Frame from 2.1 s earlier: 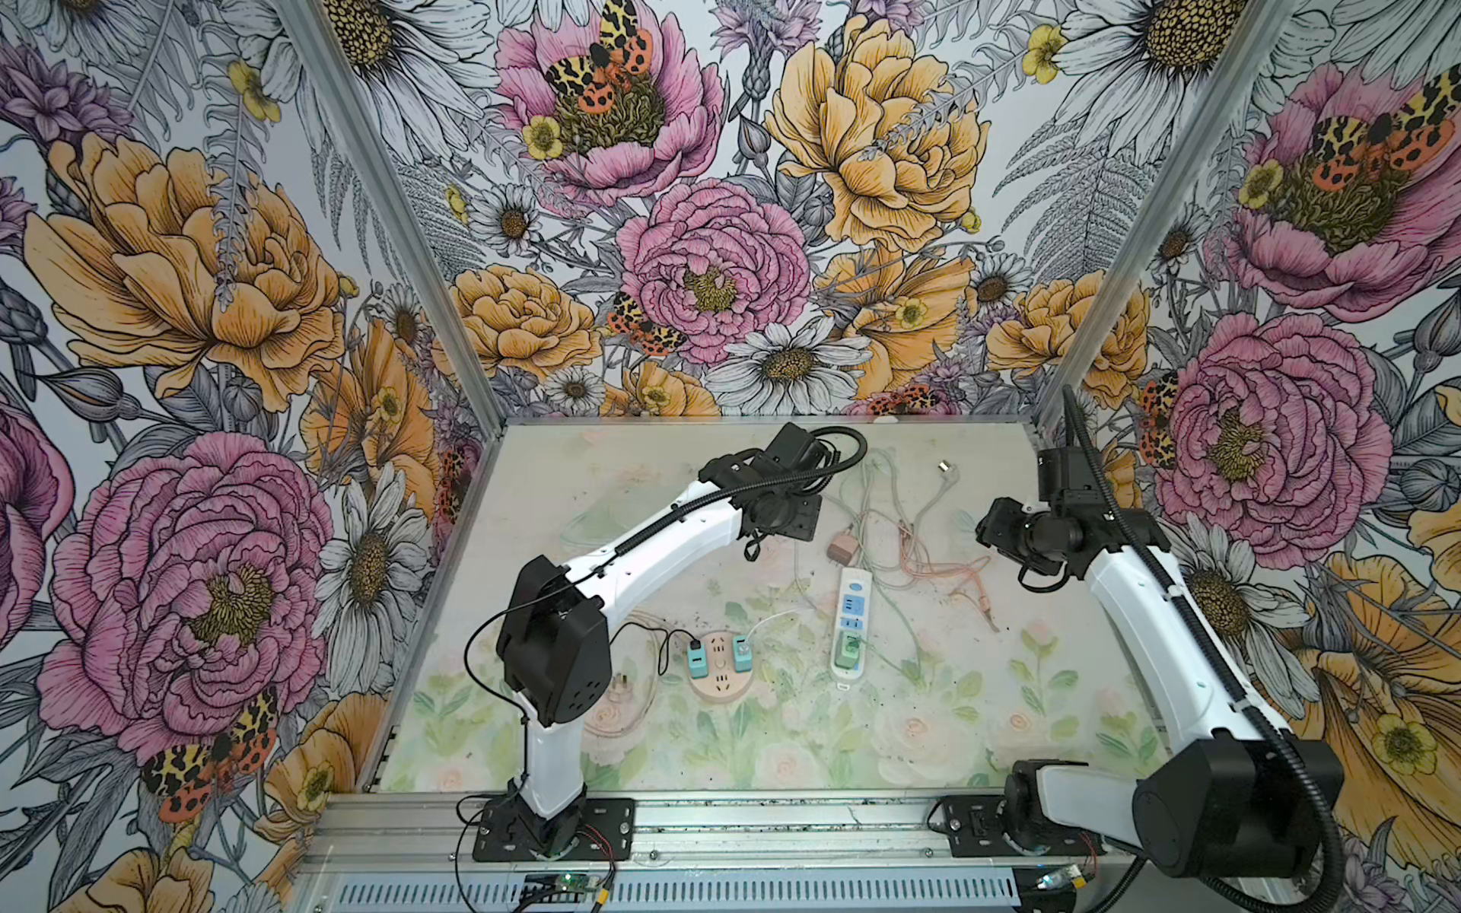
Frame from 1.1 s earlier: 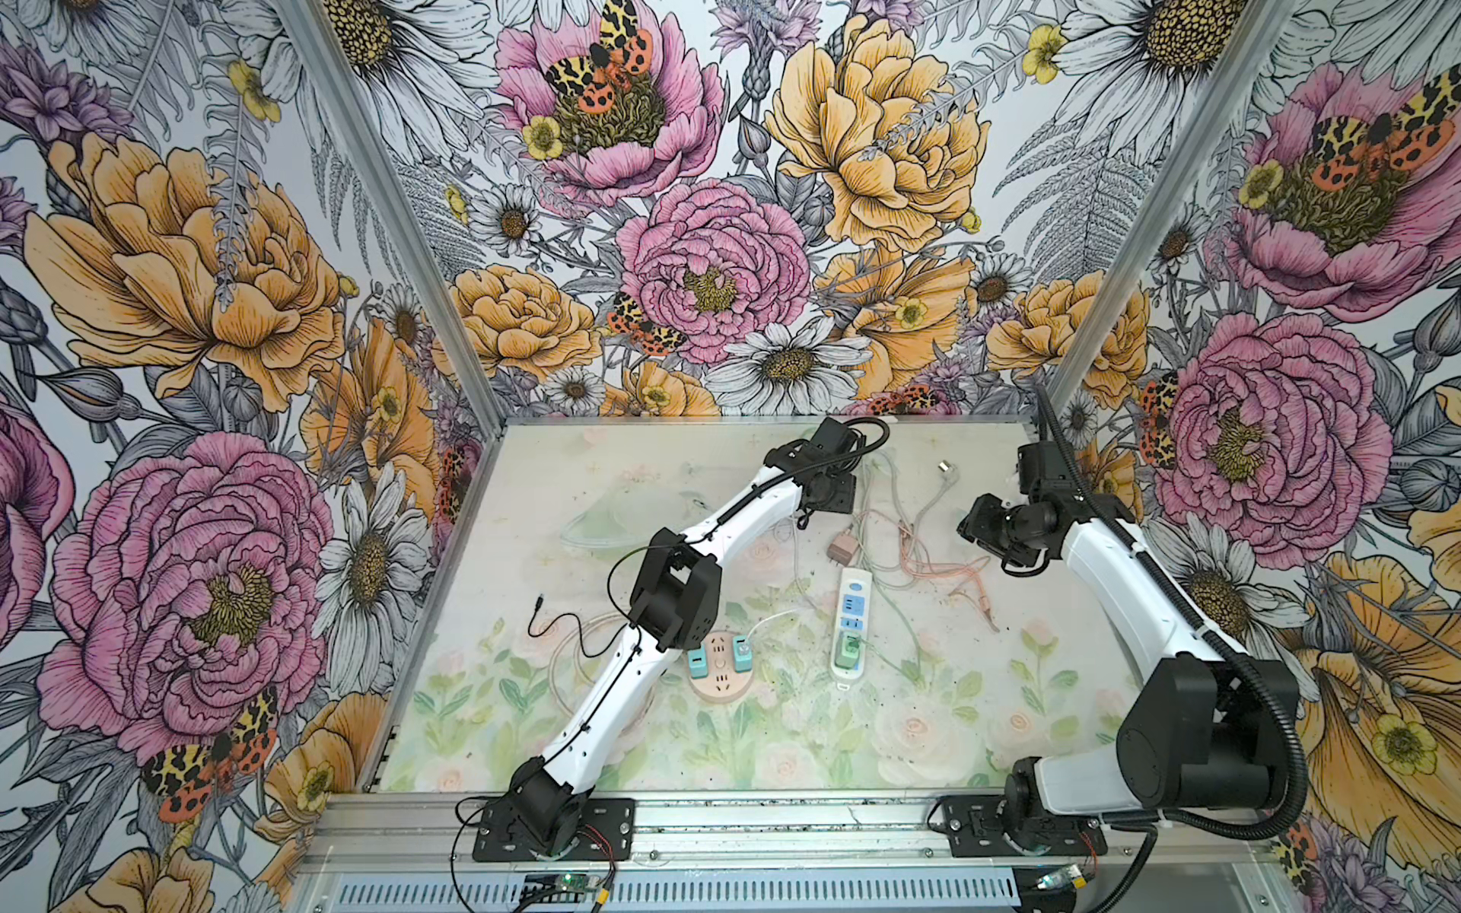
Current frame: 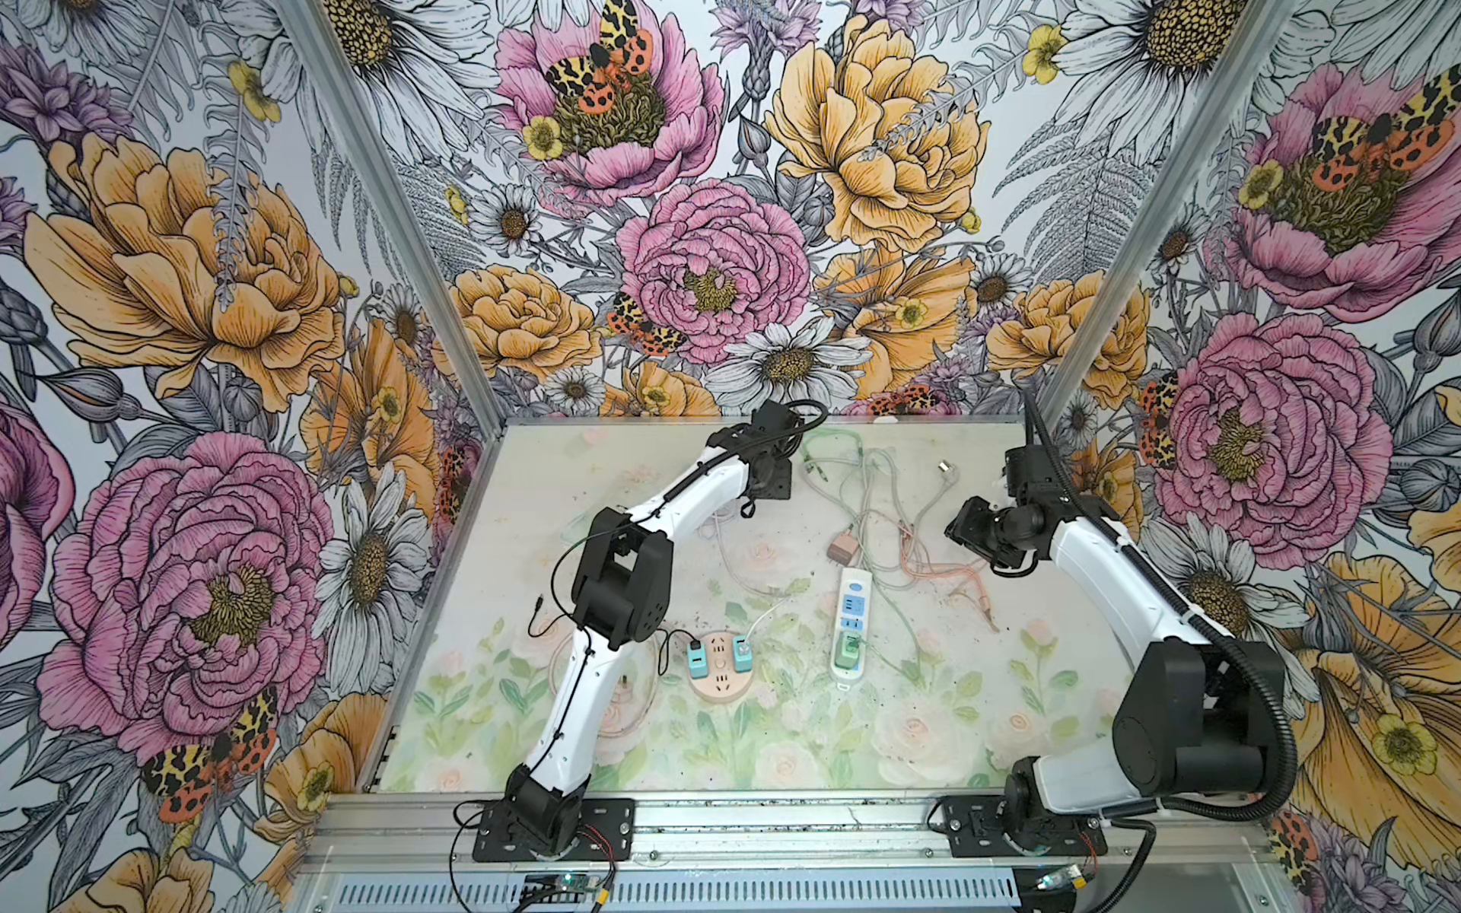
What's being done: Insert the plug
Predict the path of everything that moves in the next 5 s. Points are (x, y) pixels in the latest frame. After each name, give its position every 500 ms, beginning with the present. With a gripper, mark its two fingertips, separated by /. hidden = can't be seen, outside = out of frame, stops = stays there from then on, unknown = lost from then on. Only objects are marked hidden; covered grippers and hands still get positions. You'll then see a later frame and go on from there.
left gripper: (762, 491)/(783, 495) (815, 498)/(836, 502) (829, 498)/(847, 504) (834, 499)/(849, 507) (836, 491)/(848, 501) (813, 442)/(817, 455) (829, 450)/(830, 462) (862, 481)/(862, 492) (858, 490)/(858, 501) (845, 474)/(845, 485) (827, 439)/(827, 448)
right gripper: (947, 534)/(957, 520) (938, 539)/(947, 525) (936, 539)/(945, 525) (933, 544)/(943, 530) (931, 548)/(941, 535) (929, 550)/(938, 536) (923, 551)/(932, 538) stops

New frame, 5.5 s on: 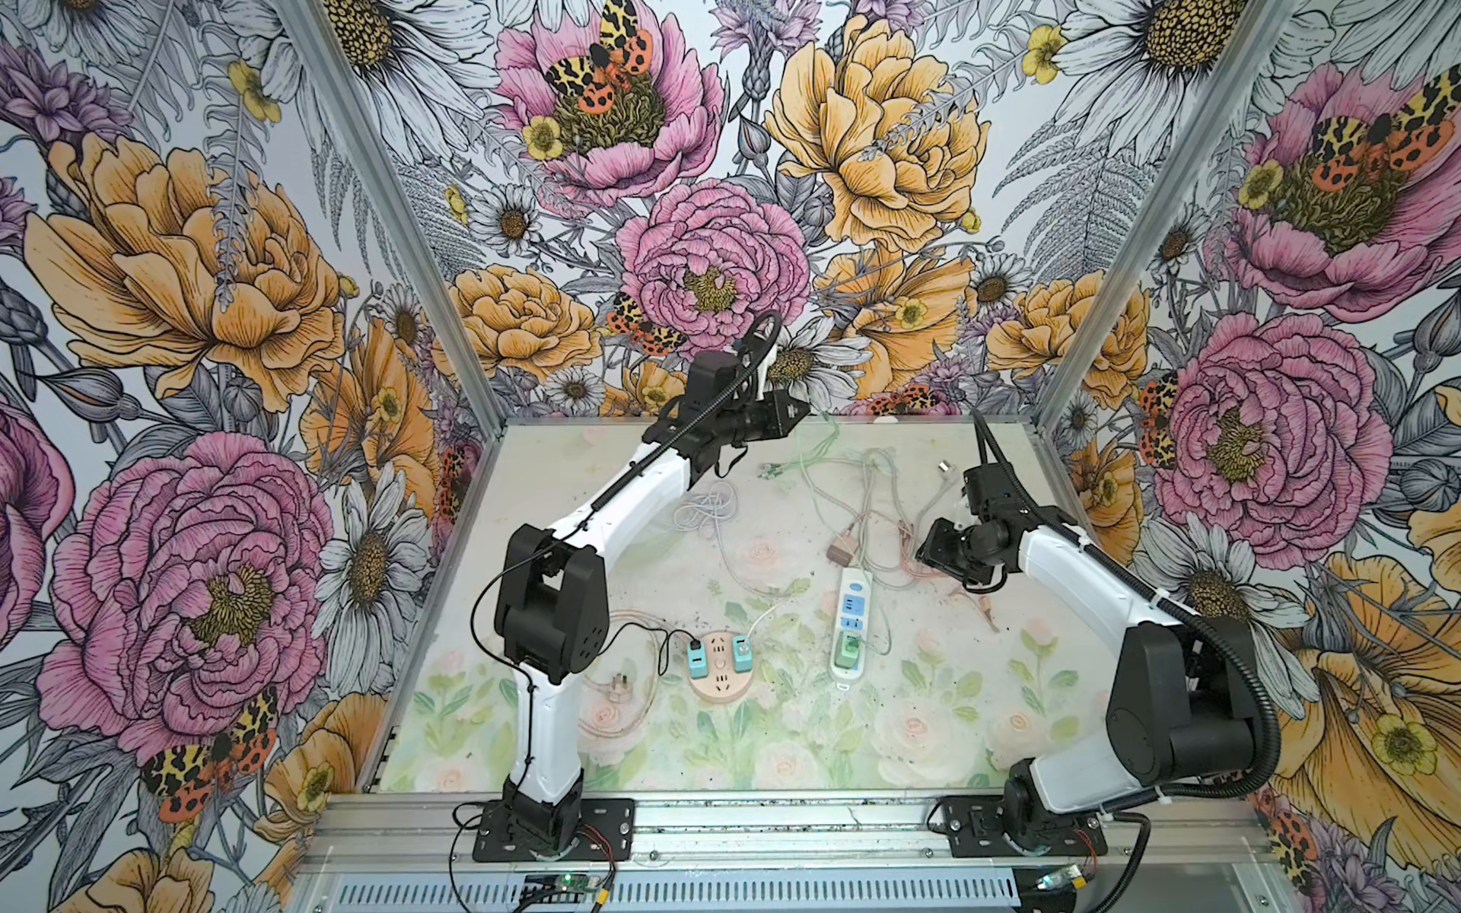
green cable: (840, 516) (814, 509) (795, 512) (788, 525) (788, 527) (783, 530) stops
left gripper: (808, 404)/(808, 411) (764, 427)/(764, 434) (744, 426)/(744, 433) (757, 454)/(755, 462) (751, 463)/(747, 474) (791, 469)/(788, 484) (840, 507)/(831, 523) (860, 536)/(843, 552) (861, 544)/(841, 560) stops

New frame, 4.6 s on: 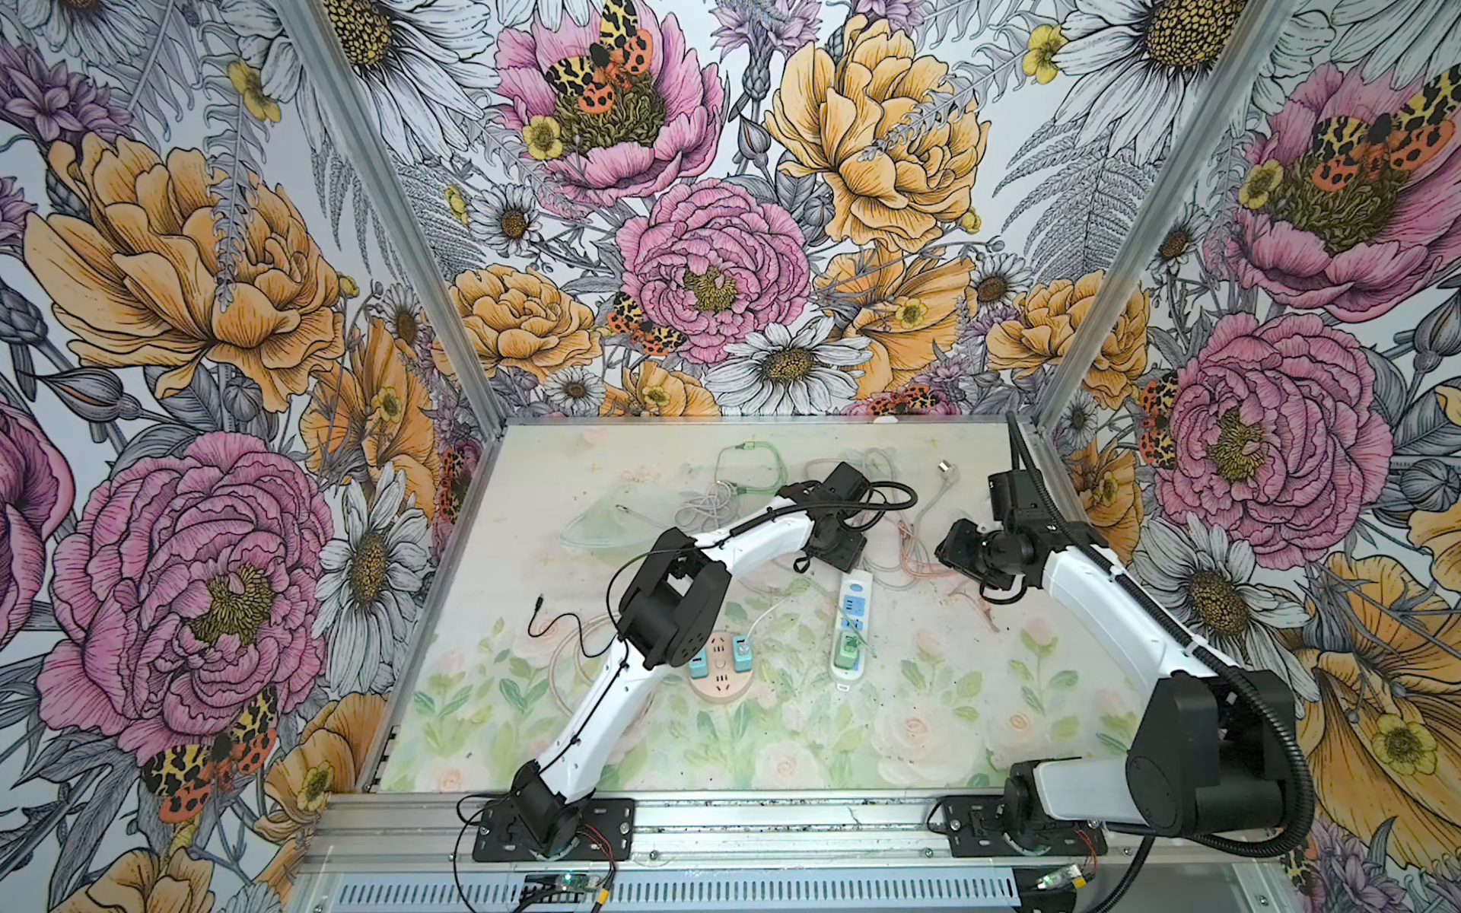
left gripper: (856, 548)/(838, 561) (854, 548)/(838, 560) (861, 551)/(845, 563) (872, 555)/(857, 569) (883, 558)/(870, 571) (891, 559)/(877, 571) (890, 558)/(876, 571) (879, 553)/(861, 571) (831, 545)/(813, 564) (801, 552)/(783, 570) (819, 581)/(802, 599)
right gripper: (936, 555)/(945, 541) (928, 553)/(937, 541) (912, 550)/(923, 538) (901, 546)/(913, 534) (894, 551)/(905, 538) (886, 558)/(898, 545) (883, 562)/(894, 548) (881, 563)/(891, 550) (890, 568)/(897, 553) (894, 572)/(899, 556) (880, 581)/(884, 564)

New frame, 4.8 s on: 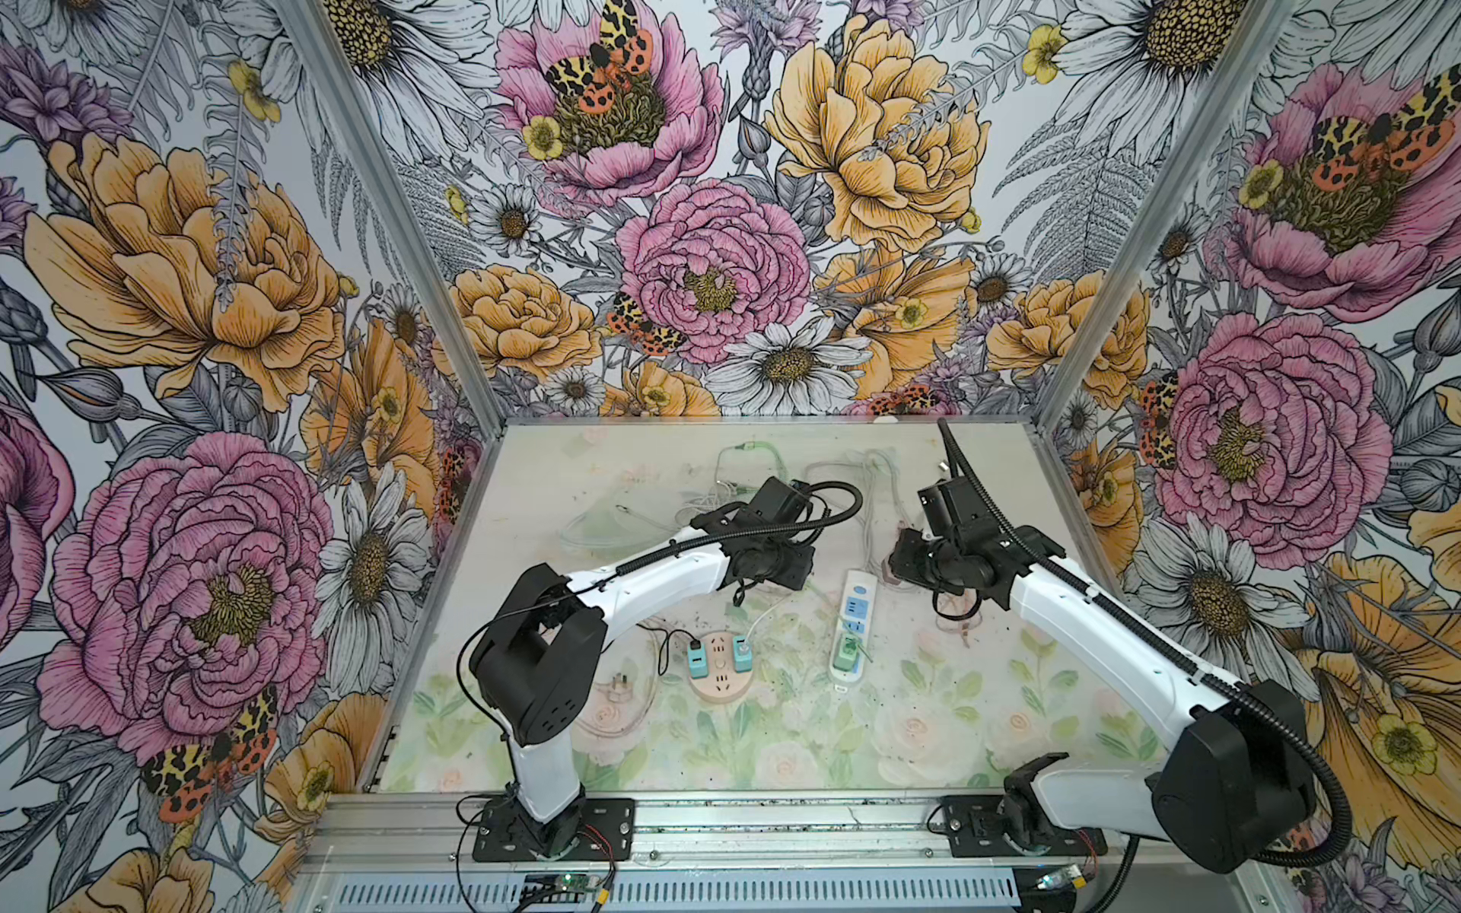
pink charger plug: (895, 568) (872, 576) (865, 578) (865, 580) (865, 582) hidden hidden hidden hidden hidden hidden
left gripper: (808, 571)/(790, 587) (828, 597)/(813, 616) (834, 616)/(821, 636) (838, 625)/(827, 644) (842, 630)/(833, 651) (812, 596)/(801, 614) (782, 561)/(769, 578) (780, 547)/(766, 563) stops
right gripper: (890, 575)/(895, 559) (871, 584)/(875, 567) (864, 585)/(869, 569) (862, 588)/(868, 571) (861, 591)/(868, 573) (859, 594)/(866, 576) (856, 597)/(865, 579) (852, 602)/(865, 585) stops

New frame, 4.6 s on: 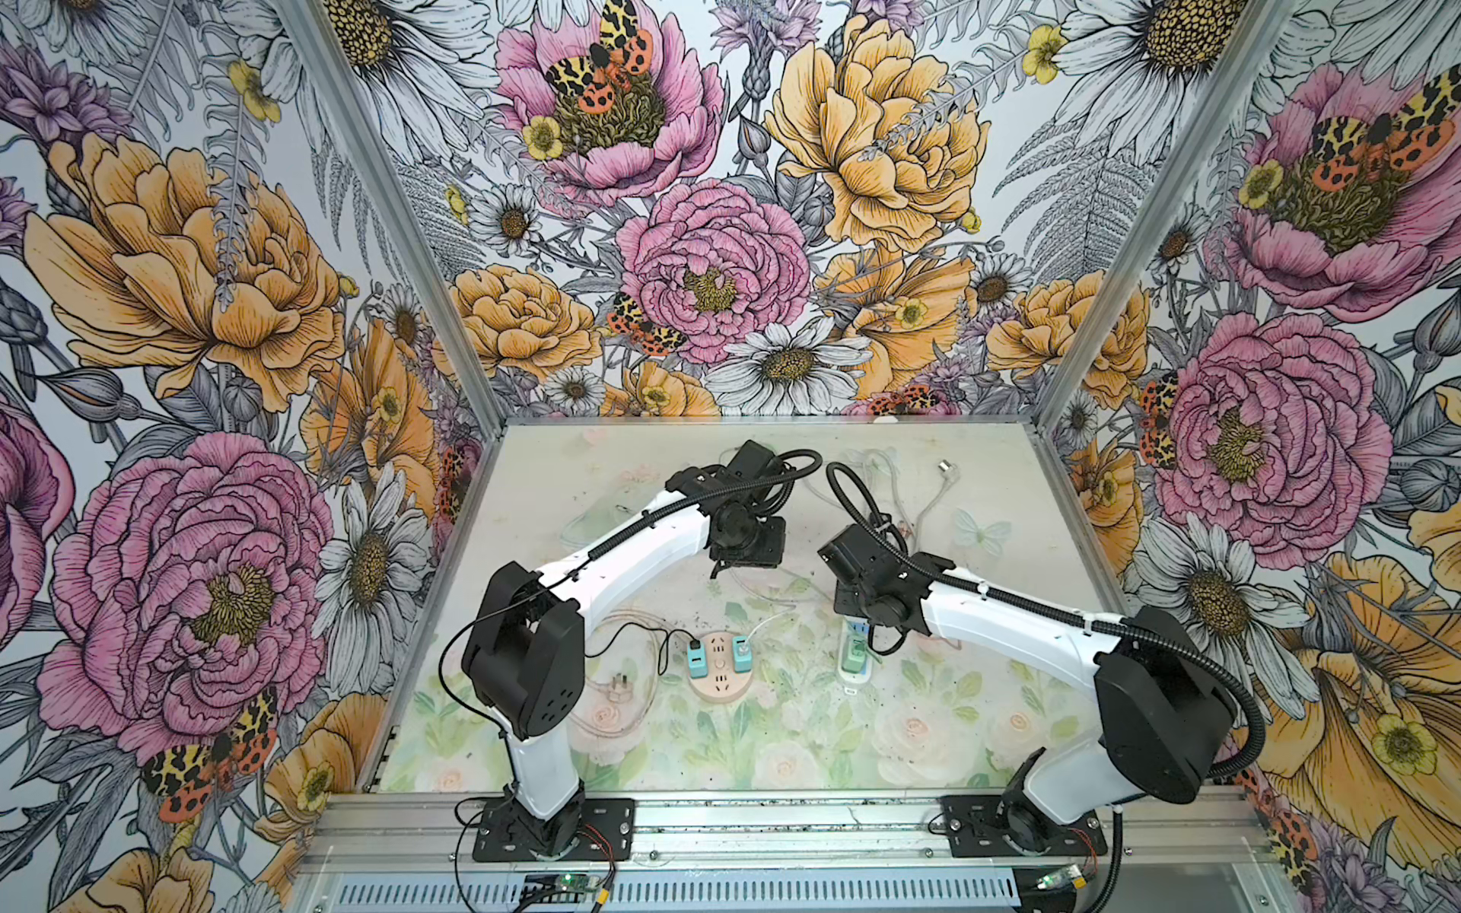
left gripper: (778, 550)/(765, 566) (777, 550)/(764, 566) (776, 550)/(763, 566) (765, 543)/(753, 561) (750, 535)/(740, 554) (746, 530)/(737, 547) (746, 524)/(737, 540) stops

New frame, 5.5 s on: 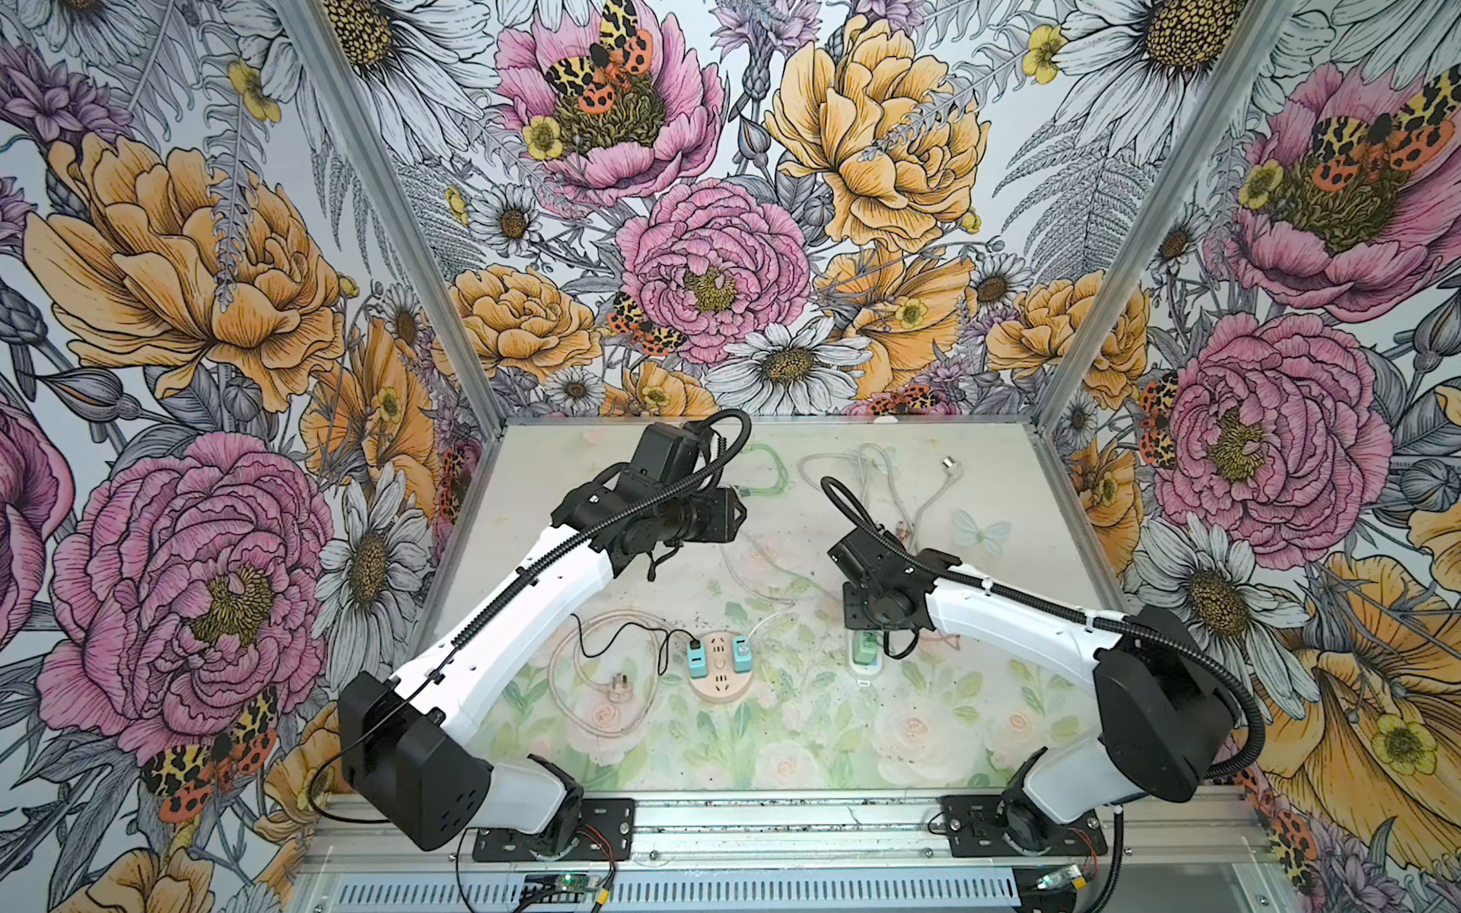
left gripper: (744, 514)/(735, 532) (748, 515)/(739, 533) (750, 516)/(741, 535) (748, 517)/(739, 535) (735, 498)/(726, 520) (721, 482)/(715, 507) (642, 505)/(651, 520) (568, 529)/(591, 533) (563, 548)/(594, 551) (569, 556)/(608, 557) (575, 559)/(619, 559)
right gripper: (851, 616)/(865, 598) (850, 619)/(860, 598) (852, 619)/(858, 596) (869, 606)/(874, 583) (931, 557)/(931, 534) (993, 511)/(998, 491) (984, 533)/(989, 507) (974, 552)/(981, 522) (953, 557)/(959, 520) (939, 569)/(942, 528) (936, 573)/(938, 530)

